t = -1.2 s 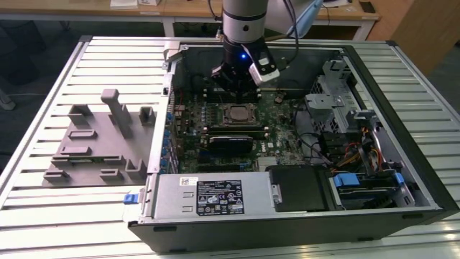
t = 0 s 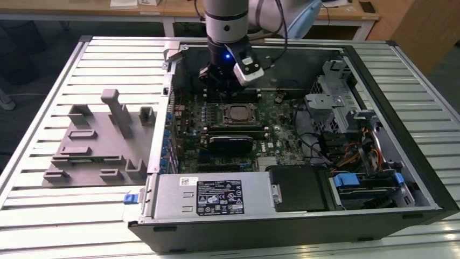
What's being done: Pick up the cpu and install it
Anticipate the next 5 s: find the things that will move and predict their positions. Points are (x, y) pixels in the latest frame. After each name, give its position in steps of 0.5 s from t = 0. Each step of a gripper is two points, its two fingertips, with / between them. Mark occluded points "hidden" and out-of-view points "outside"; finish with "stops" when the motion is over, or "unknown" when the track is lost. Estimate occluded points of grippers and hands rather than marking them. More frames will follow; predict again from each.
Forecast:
gripper: (229, 102)/(229, 102) (225, 102)/(224, 102) (221, 102)/(220, 102) (219, 102)/(219, 102) (219, 101)/(219, 101) (219, 98)/(218, 98) (217, 97)/(216, 97) (214, 97)/(214, 97) (213, 95)/(213, 95) stops

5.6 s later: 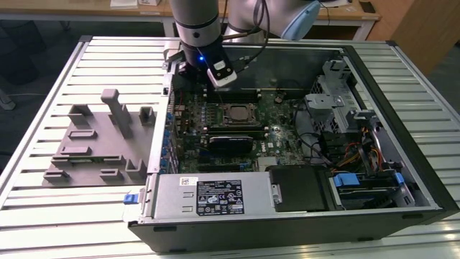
metal CPU socket lever: (221, 98) (221, 98) (221, 98) (221, 98) (221, 98) (223, 97) (230, 97) (236, 99) stops
gripper: (212, 91)/(212, 91) (212, 89)/(212, 89) (212, 88)/(212, 88) (212, 87)/(212, 87) (214, 87)/(214, 87) (218, 87)/(218, 87) (223, 87)/(223, 87) (230, 87)/(230, 87) (232, 87)/(232, 87) stops

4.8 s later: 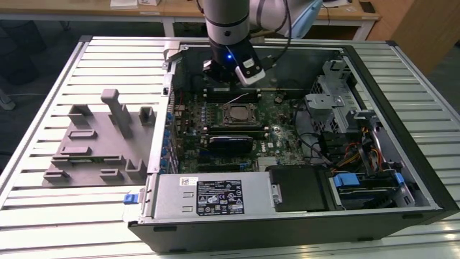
gripper: (233, 89)/(233, 89) (235, 90)/(235, 90) (237, 91)/(236, 91) (238, 93)/(238, 93) (239, 94)/(239, 94) stops

